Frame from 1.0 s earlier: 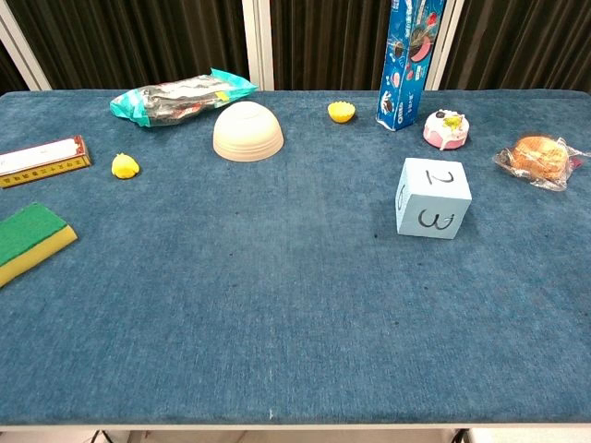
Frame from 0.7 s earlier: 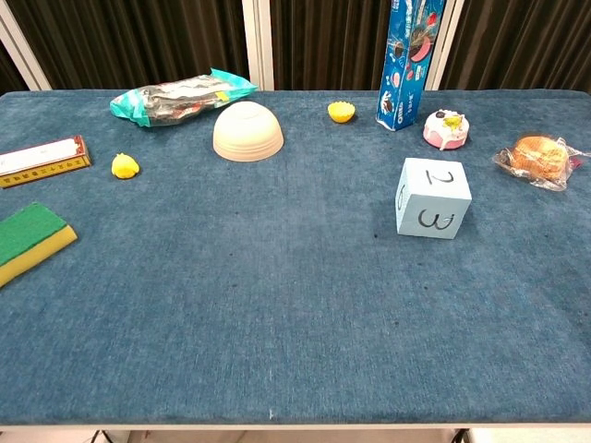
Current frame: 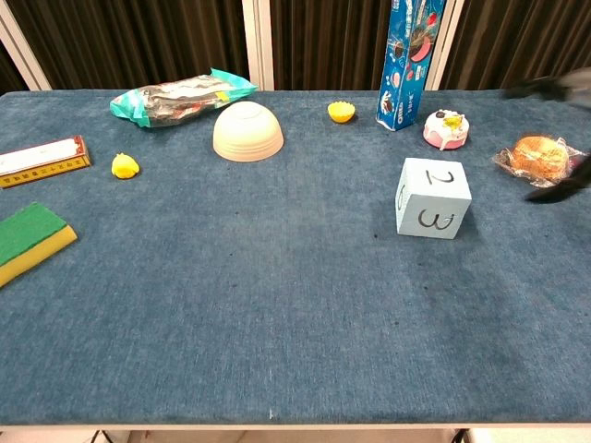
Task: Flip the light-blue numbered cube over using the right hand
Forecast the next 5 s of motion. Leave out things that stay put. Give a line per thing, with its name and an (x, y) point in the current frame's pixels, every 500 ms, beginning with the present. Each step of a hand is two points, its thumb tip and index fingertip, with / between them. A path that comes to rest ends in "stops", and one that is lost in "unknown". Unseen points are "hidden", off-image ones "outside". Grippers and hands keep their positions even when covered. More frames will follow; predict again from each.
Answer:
light-blue numbered cube: (432, 197) (432, 197) (432, 197) (417, 174) (405, 172) (423, 189) (438, 192) (440, 193) (440, 193) (437, 186) (426, 144)
five-fingered robot hand: (528, 198)/(503, 94) (426, 213)/(406, 127) (422, 218)/(409, 159) (400, 192)/(392, 138) (396, 177)/(393, 131) (425, 194)/(415, 152) (454, 213)/(434, 134) (482, 209)/(436, 118) (454, 218)/(404, 140) (431, 209)/(409, 150) (416, 156)/(425, 102)

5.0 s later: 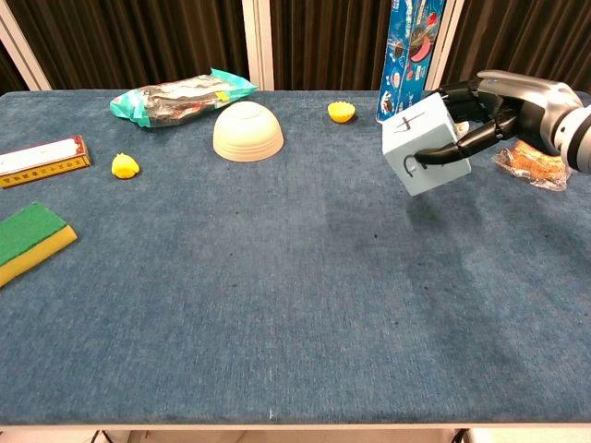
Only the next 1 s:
light-blue numbered cube: (426, 144) (417, 170) (417, 183)
five-fingered robot hand: (416, 156)/(425, 102) (412, 177)/(428, 133) (413, 196)/(407, 138)

